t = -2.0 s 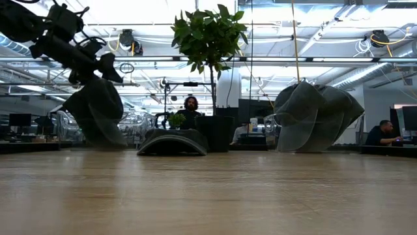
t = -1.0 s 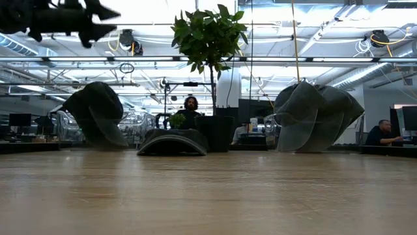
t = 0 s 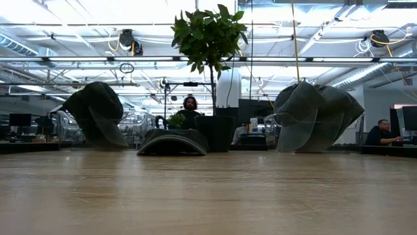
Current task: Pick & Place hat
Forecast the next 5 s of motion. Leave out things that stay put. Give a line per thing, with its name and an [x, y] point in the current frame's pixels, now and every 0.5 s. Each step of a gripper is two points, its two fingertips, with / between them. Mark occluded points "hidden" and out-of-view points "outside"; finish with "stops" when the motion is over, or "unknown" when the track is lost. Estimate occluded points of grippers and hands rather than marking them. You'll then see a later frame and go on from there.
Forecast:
dark baseball cap: [173, 142] [173, 142] [173, 142] [173, 142] [173, 142] [173, 142] [173, 142] [173, 142] [173, 142] [176, 138] [171, 125]
robot's left gripper: outside outside outside outside outside [167, 27]/[165, 27] [167, 72]/[166, 79] [167, 109]/[168, 122] [164, 133]/[165, 150] [163, 139]/[164, 140] [160, 122]/[160, 122]

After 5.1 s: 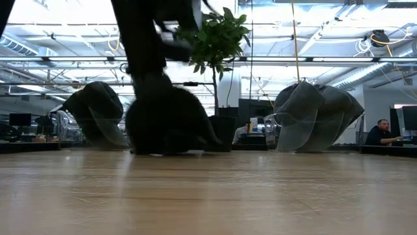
robot's left gripper: [157, 109]/[157, 109] [148, 50]/[148, 50] [152, 15]/[152, 15] outside outside outside outside outside outside outside outside

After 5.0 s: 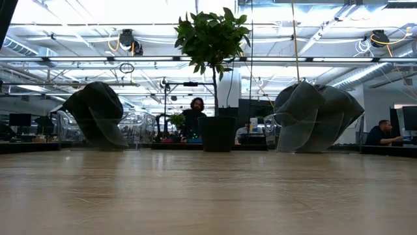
dark baseball cap: hidden hidden hidden [232, 3] [215, 4] [217, 1] hidden hidden hidden hidden hidden

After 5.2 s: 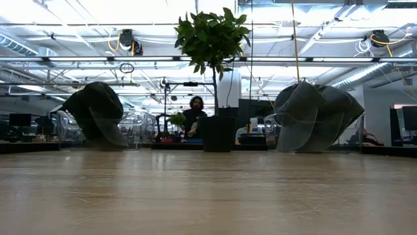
dark baseball cap: hidden hidden hidden hidden hidden [152, 1] [140, 3] [129, 9] [139, 27] [156, 50] [138, 58]
robot's left gripper: outside outside outside outside outside outside outside outside [133, 12]/[133, 12] [158, 35]/[158, 35] [144, 39]/[144, 39]
robot's right gripper: outside outside outside outside outside outside outside/[319, 17] outside/[327, 21] [320, 37]/[322, 56] stops

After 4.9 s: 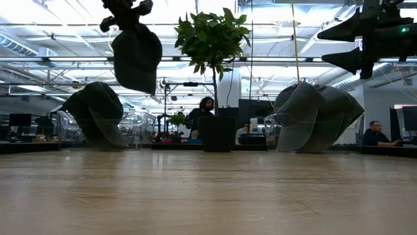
dark baseball cap: [137, 59] [141, 57] [129, 77] [125, 88] [124, 90] [120, 101] [123, 109] stops
robot's left gripper: [143, 39]/[143, 39] [141, 39]/[141, 39] [133, 56]/[133, 56] [129, 64]/[129, 64] [129, 64]/[129, 64] [128, 82]/[128, 82] [132, 75]/[143, 70] [154, 43]/[173, 34] outside outside outside

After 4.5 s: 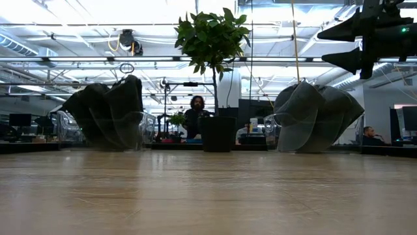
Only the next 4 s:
robot's left gripper: outside outside [122, 33]/[119, 13] [114, 47]/[107, 27] [102, 63]/[109, 48] [102, 74]/[110, 62] stops

